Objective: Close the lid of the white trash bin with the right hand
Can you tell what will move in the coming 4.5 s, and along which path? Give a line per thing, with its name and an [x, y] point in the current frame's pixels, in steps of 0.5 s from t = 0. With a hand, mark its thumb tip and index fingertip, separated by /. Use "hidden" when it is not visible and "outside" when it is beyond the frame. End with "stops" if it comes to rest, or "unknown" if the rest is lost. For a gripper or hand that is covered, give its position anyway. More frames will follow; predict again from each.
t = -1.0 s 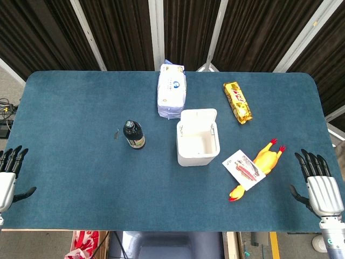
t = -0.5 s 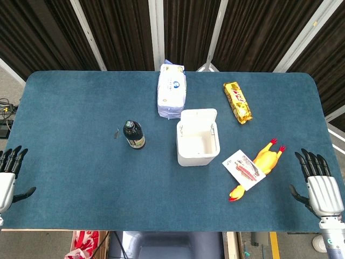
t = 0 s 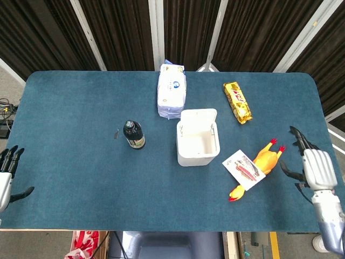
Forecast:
white trash bin lid: [198, 118] [198, 118] [198, 119] [198, 121] [198, 127] [199, 135] [198, 138] stops
left robot hand: [34, 187]/[24, 148] [40, 186]/[32, 147] [39, 185]/[31, 146] [39, 186]/[30, 146] [39, 186]/[30, 147] [39, 186]/[31, 147] [39, 187]/[31, 147] [39, 186]/[30, 147] stops
right robot hand: [281, 161]/[291, 127] [267, 122]/[264, 97] [239, 119]/[234, 97] [220, 125]/[211, 110] [217, 138]/[205, 127] [218, 155]/[205, 140] [216, 161]/[204, 146] [218, 156]/[209, 136] [247, 160]/[245, 129] [281, 180]/[284, 146]

